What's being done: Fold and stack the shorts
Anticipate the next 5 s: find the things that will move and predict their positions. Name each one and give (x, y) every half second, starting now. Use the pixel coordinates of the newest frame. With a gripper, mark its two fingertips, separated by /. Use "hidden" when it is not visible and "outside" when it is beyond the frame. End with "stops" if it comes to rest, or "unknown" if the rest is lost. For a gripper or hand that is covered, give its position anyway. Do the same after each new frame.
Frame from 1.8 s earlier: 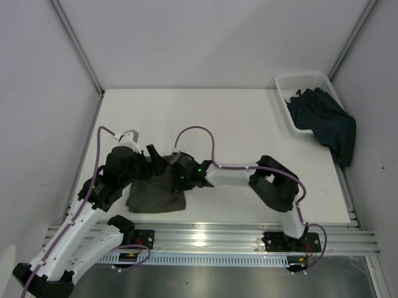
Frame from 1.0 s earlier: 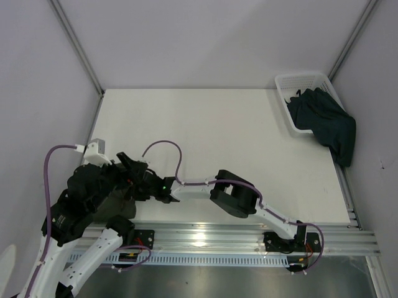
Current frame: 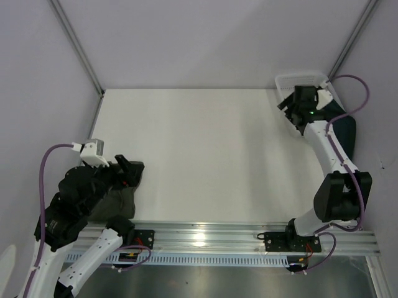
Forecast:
robot's left gripper: (122, 166)/(143, 164) (122, 165)/(144, 165) (127, 162)/(148, 165) stops
robot's right gripper: (284, 108)/(297, 122) (318, 127)/(323, 144) (325, 130)/(327, 142) (326, 132)/(327, 140) (326, 134)/(326, 137) (328, 131)/(328, 131) (336, 116)/(337, 133) (303, 126)/(314, 141) (311, 134)/(327, 145) (312, 138)/(328, 144) (331, 137)/(331, 137)

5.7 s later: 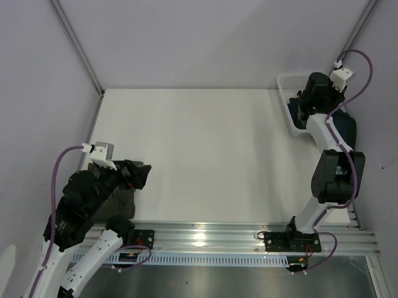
dark navy shorts: (325, 123) (325, 125) (325, 125) (325, 125) (325, 125) (324, 124) (324, 123) (325, 122) (328, 92) (296, 111) (255, 145)
robot's left gripper: (128, 161)/(150, 164) (126, 161)/(148, 164) (123, 160)/(145, 163) (122, 161)/(144, 163) (119, 161)/(142, 163) (118, 161)/(141, 162) (118, 161)/(141, 162) (117, 161)/(139, 163) (117, 161)/(139, 162) (116, 162)/(139, 162) (113, 163)/(136, 163)
robot's right gripper: (343, 98)/(344, 99) (312, 128)/(327, 132) (309, 126)/(329, 129) (309, 129)/(330, 132) (309, 150)/(329, 151) (322, 144)/(340, 146) (334, 142)/(334, 142) (346, 129)/(346, 129) (341, 70)/(341, 70) outside (183, 155)/(183, 155)

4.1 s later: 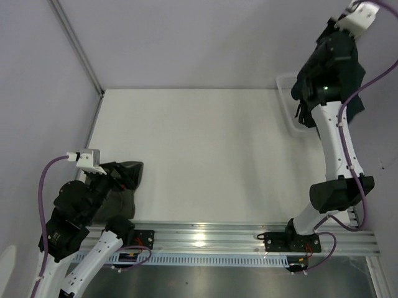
dark navy shorts: (328, 84) (287, 118) (246, 152) (205, 186) stops
robot's left gripper: (117, 161)/(140, 163) (115, 162)/(138, 162) (117, 162)/(139, 163) (144, 162)/(164, 165) (157, 166)/(175, 171) (179, 186)/(195, 198) (177, 190)/(195, 198) (171, 190)/(191, 194) (162, 200)/(178, 193) (163, 199)/(177, 190) (165, 190)/(176, 181)
robot's right gripper: (345, 23)/(345, 23) (274, 39)/(274, 39) (186, 157)/(186, 157) (224, 140)/(243, 140) (210, 176)/(227, 171) (217, 176)/(234, 173) (227, 169)/(244, 169) (227, 175)/(244, 174) (225, 176)/(241, 176) stops

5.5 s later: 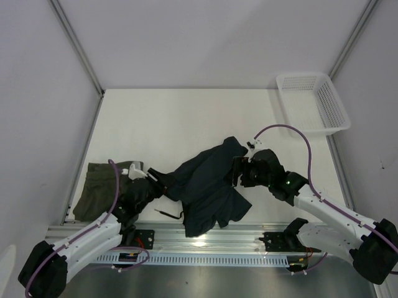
dark navy shorts: (205, 186) (201, 183) (169, 156) (174, 170) (180, 172) (182, 174) (182, 175) (181, 175) (182, 170) (187, 157) (195, 137)
robot's left gripper: (168, 182)/(174, 175) (167, 144)/(167, 144) (170, 105)/(170, 105) (175, 121)/(175, 121) (173, 122)/(173, 122) (170, 123)/(170, 123) (167, 127)/(167, 127) (165, 127)/(165, 127) (165, 123)/(165, 123) (165, 75)/(165, 75) (111, 85)/(111, 85)
robot's right gripper: (224, 178)/(239, 178) (225, 177)/(240, 176) (229, 163)/(244, 159) (218, 163)/(229, 155) (220, 171)/(226, 159) (221, 183)/(230, 169) (226, 179)/(235, 169) (223, 187)/(229, 178) (226, 184)/(226, 184) (240, 139)/(240, 139) (296, 142)/(296, 142)

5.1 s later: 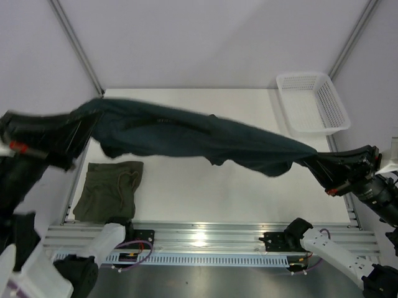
dark navy shorts: (196, 135) (173, 170) (194, 172) (194, 156) (202, 141) (204, 140) (205, 140) (205, 140) (207, 145) (208, 150) (209, 154)
robot's left gripper: (101, 104)/(101, 104) (137, 71)/(137, 71) (165, 115)/(165, 115) (180, 88)/(180, 88) (169, 91)/(183, 84) (166, 92)/(183, 87) (170, 109)/(186, 107) (166, 116)/(181, 114) (159, 119)/(175, 115) (158, 120)/(173, 116) (164, 136)/(179, 133)
robot's right gripper: (299, 150)/(299, 150) (268, 126)/(268, 126) (256, 153)/(256, 153) (258, 133)/(258, 133) (262, 112)/(277, 121) (236, 134)/(251, 138) (194, 168)/(205, 164) (174, 198)/(184, 191) (168, 205)/(177, 198) (180, 206)/(180, 206) (196, 224)/(196, 224)

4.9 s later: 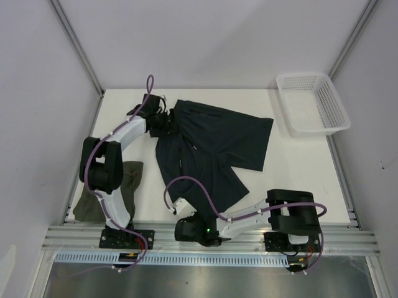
dark navy shorts: (209, 153) (209, 155) (209, 155) (209, 155) (208, 155) (201, 164) (200, 168) (196, 165) stops
robot's left gripper: (164, 135)/(179, 132) (164, 135)/(180, 133) (170, 138)/(181, 137) (174, 139)/(174, 139) (152, 140)/(152, 140) (141, 145)/(141, 145) (142, 141)/(142, 141) (138, 140)/(138, 140) (139, 143)/(139, 143) stops
robot's right gripper: (196, 224)/(196, 224) (197, 223)/(197, 223) (197, 223)/(197, 223) (197, 223)/(197, 223) (197, 223)/(197, 223) (188, 236)/(188, 236) (189, 243)/(190, 242) (185, 216)/(196, 205) (219, 130)/(225, 131) (209, 121)/(209, 121) (222, 117)/(222, 117)

